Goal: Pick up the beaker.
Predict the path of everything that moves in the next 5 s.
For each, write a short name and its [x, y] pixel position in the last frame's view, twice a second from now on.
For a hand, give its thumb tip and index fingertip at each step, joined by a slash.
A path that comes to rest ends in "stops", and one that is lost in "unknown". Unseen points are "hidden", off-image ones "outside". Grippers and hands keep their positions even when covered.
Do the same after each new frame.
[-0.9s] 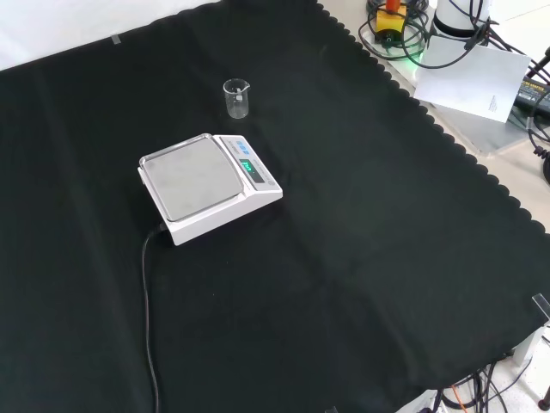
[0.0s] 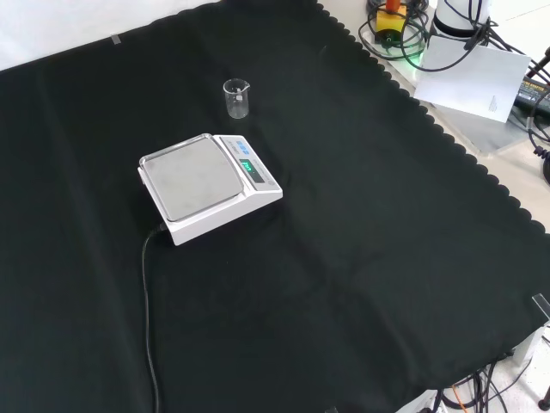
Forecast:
white and black robot hand: outside outside [266, 19]/[211, 10] [257, 38]/[203, 31] [255, 54]/[205, 49] [253, 70]/[206, 66] [247, 81]/[204, 80] [244, 84]/[197, 82] [249, 90]/[187, 83] [251, 95]/[191, 91] [253, 100]/[196, 98]

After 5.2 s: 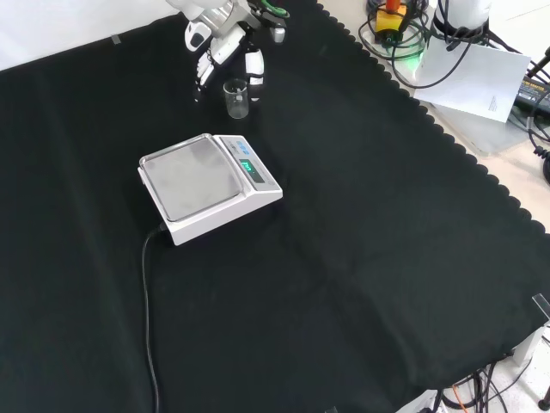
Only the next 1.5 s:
white and black robot hand: [254, 102]/[198, 102] [251, 95]/[203, 99] [248, 88]/[209, 96] [247, 84]/[212, 94]

